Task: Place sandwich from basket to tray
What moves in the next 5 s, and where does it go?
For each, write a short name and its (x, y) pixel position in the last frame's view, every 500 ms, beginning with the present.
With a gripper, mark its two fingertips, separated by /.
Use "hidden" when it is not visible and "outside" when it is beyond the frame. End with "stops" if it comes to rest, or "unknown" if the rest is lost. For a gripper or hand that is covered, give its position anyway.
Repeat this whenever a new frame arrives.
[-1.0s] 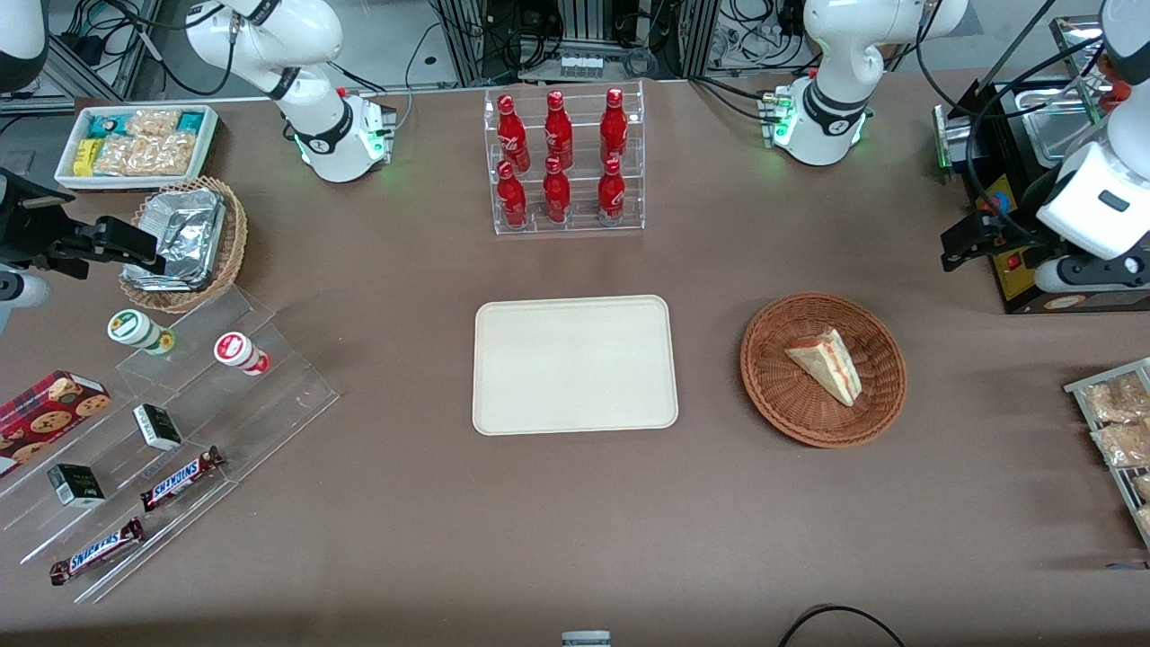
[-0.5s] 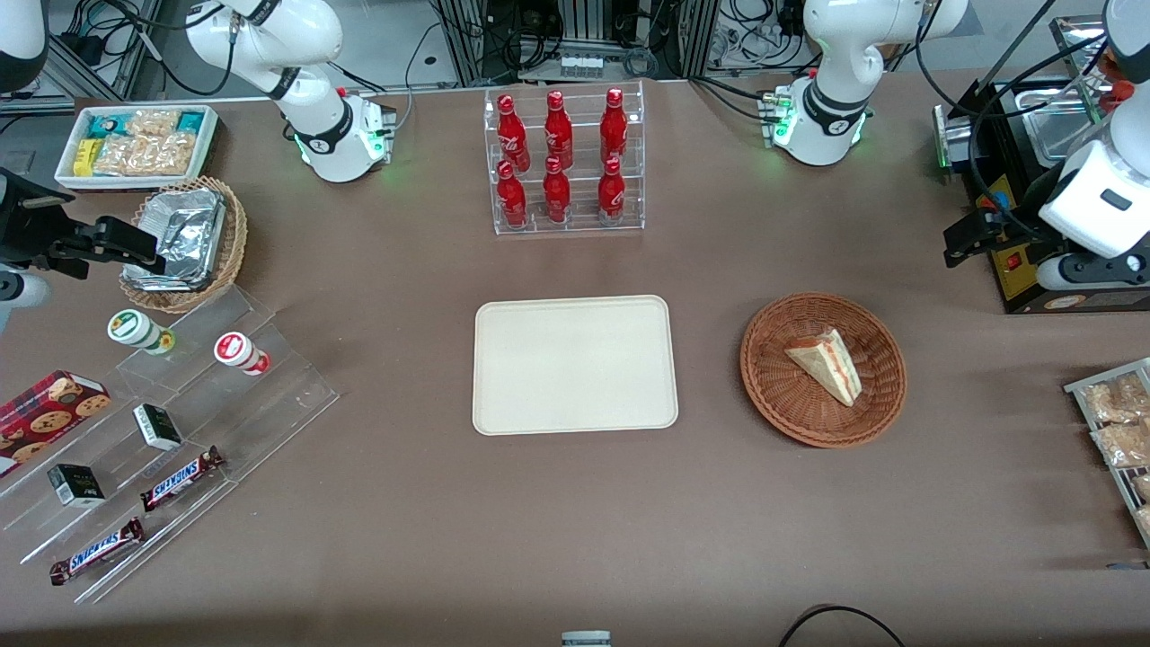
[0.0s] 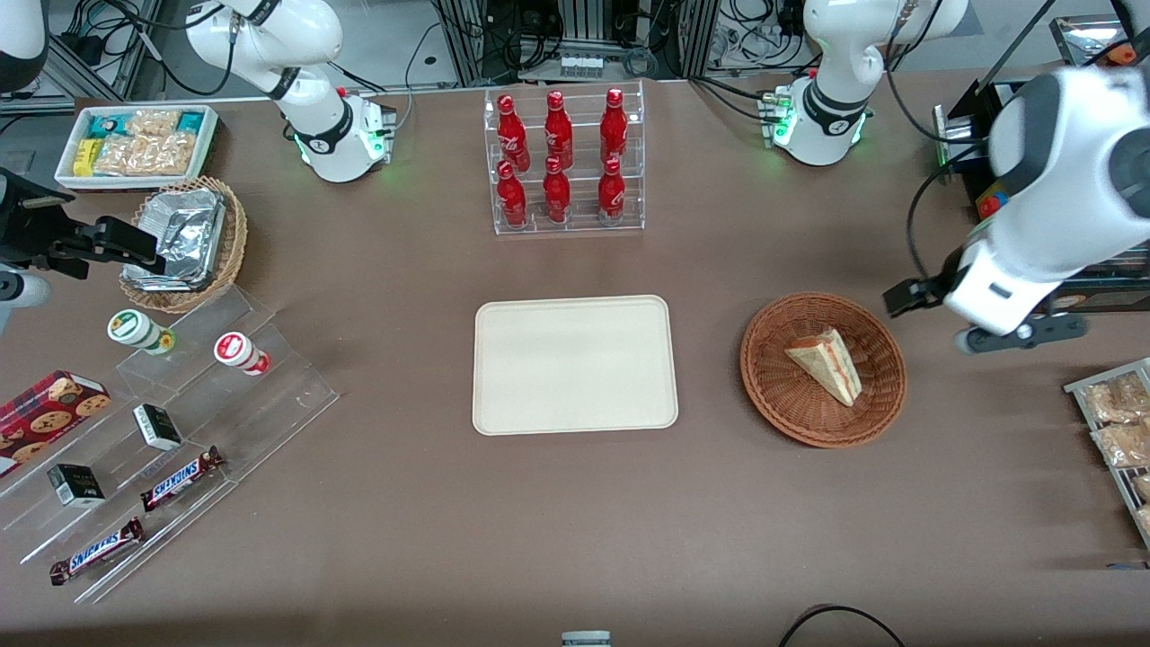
triangular sandwich: (827, 363) (827, 363) (827, 363) (827, 363) (842, 369) (749, 372) (625, 367) (572, 361) (565, 357) stops
gripper: (896, 310)/(960, 299) (849, 349)/(894, 324) (807, 363)/(845, 336) (806, 360)/(836, 339) (832, 358)/(843, 351) (750, 340)/(759, 337) (597, 334)/(606, 333) (568, 336)/(576, 336) (558, 335)/(569, 335) (545, 337)/(590, 336) (639, 353)/(698, 338)

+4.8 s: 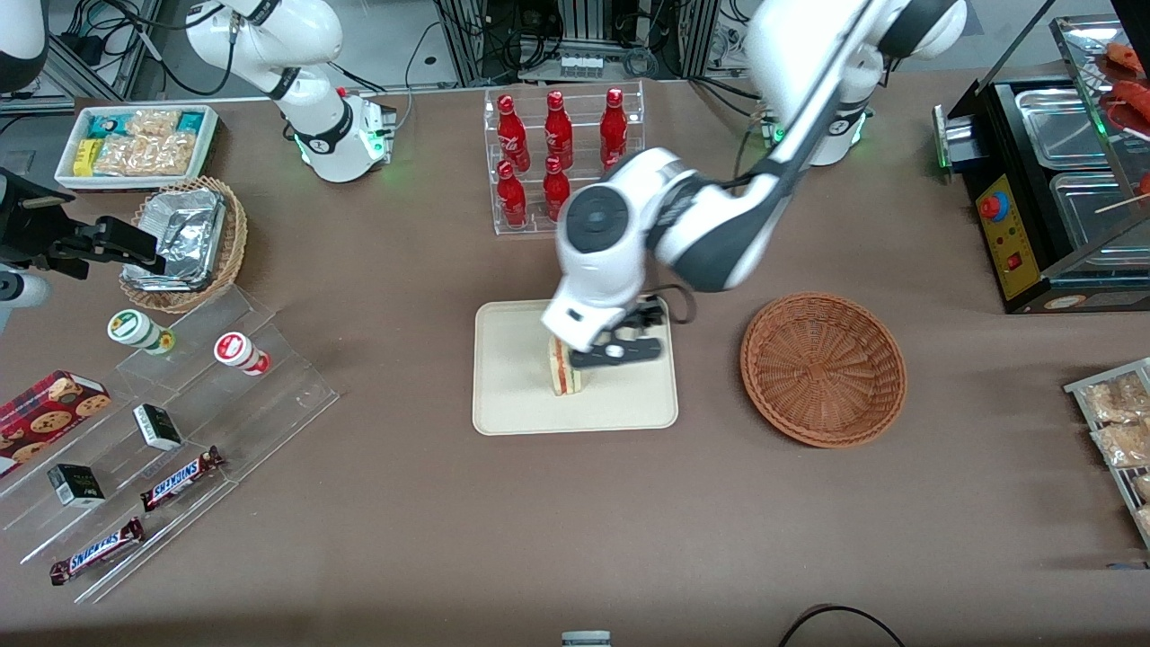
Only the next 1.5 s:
gripper: (586, 339)/(641, 331) (737, 345)/(800, 323) (870, 306)/(940, 292) (945, 270)/(1020, 266)

